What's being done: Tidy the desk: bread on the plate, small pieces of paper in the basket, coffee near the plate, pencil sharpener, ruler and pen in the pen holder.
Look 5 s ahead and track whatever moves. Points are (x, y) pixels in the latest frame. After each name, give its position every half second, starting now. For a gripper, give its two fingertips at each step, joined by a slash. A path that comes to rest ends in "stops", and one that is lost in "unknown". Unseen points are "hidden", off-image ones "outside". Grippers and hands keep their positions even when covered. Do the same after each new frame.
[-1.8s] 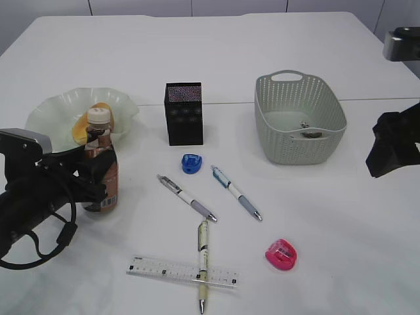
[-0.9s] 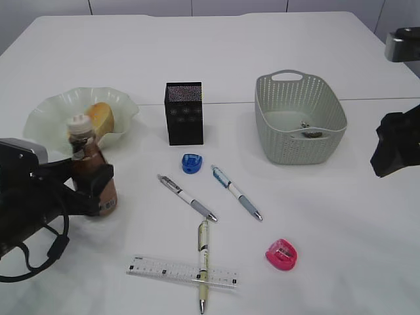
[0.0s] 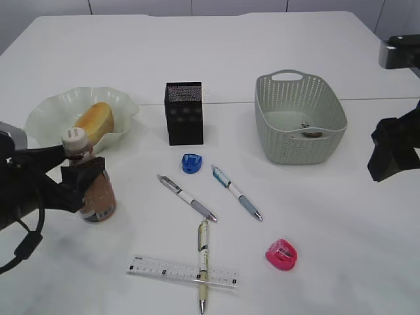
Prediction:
robot's left gripper: (73, 157)/(103, 168) (52, 104)/(86, 117) outside/(23, 87) outside outside outside stops
robot's right gripper: (378, 173)/outside (381, 179)/outside (362, 181)/(407, 178) (333, 148)/(376, 143) (269, 97)/(311, 96) (186, 118)/(221, 116) (170, 131)/(203, 132) (176, 153)/(207, 153) (178, 161)/(209, 161) (181, 165)/(207, 164) (183, 165)/(203, 165)

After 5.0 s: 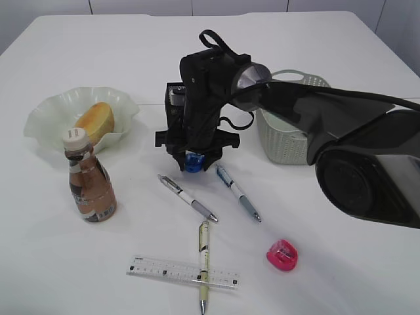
blue pencil sharpener: (194, 163) (188, 144) (181, 118) (177, 93) (180, 83) (183, 78) (184, 78) hidden hidden hidden hidden
robot's right gripper: (183, 165)/(203, 165) (183, 161)/(200, 161) (169, 109)/(186, 111) (172, 97)/(190, 98) (167, 81)/(185, 83) (176, 76)/(193, 77) (172, 76)/(193, 77) (171, 84)/(194, 85) (147, 84)/(172, 88) (152, 76)/(178, 80) (193, 136)/(221, 133)

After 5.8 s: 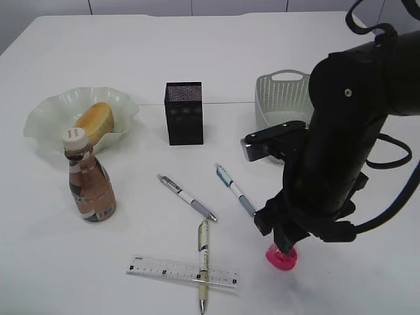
pink pencil sharpener: (282, 255) (282, 255) (282, 255) (282, 255) (282, 255) (283, 255) (266, 221) (242, 156) (218, 91) (212, 88) (212, 80)
robot's right gripper: (284, 249)/(310, 234) (275, 255)/(298, 240) (271, 262)/(293, 247) (267, 258)/(289, 243) (271, 259)/(290, 244) (272, 257)/(288, 245) (254, 222)/(270, 211) (226, 125)/(243, 119) (210, 86)/(227, 83) (202, 87)/(218, 86) (207, 71)/(223, 74)

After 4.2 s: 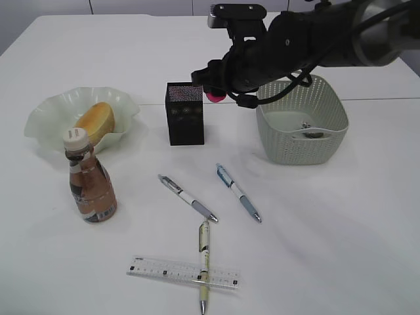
pink pencil sharpener: (215, 93) (210, 86) (213, 75) (210, 73) (200, 69) (195, 71) (194, 76) hidden hidden hidden hidden
robot's right gripper: (207, 87)/(223, 85) (204, 79)/(220, 79) (207, 68)/(222, 71) (204, 64)/(220, 71) (194, 61)/(210, 67) (189, 62)/(205, 66) (189, 70)/(205, 75) (188, 69)/(206, 75) (178, 85)/(197, 88) (192, 125)/(214, 122) (194, 166)/(216, 154)

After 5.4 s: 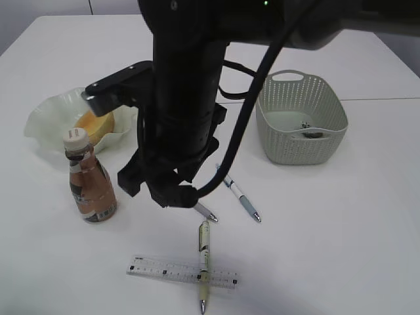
clear plastic ruler: (183, 272) (183, 272) (183, 272) (183, 272) (183, 272) (183, 272) (183, 264) (175, 215) (210, 114) (217, 52) (203, 51)
robot's right gripper: (161, 196)/(182, 177) (168, 242)/(178, 216) (166, 278)/(175, 242) (163, 279)/(172, 243) (165, 287)/(175, 252) (168, 286)/(177, 254) (170, 278)/(175, 261) (157, 219)/(166, 204) (199, 108)/(211, 101) (212, 36)/(225, 34) (196, 43)/(207, 44)

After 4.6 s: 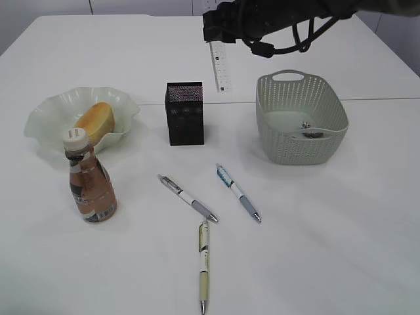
clear plastic ruler: (217, 45) (201, 52) (192, 50) (187, 67) (183, 88) (180, 102) stops
robot's right gripper: (210, 36)/(222, 35) (195, 44)/(206, 44) (186, 41)/(196, 41) (183, 55)/(194, 53) (175, 55)/(192, 51) (178, 47)/(197, 47) (197, 61)/(221, 60) (227, 80)/(252, 76) (210, 136)/(233, 129) (212, 166)/(233, 159) (217, 181)/(237, 173)

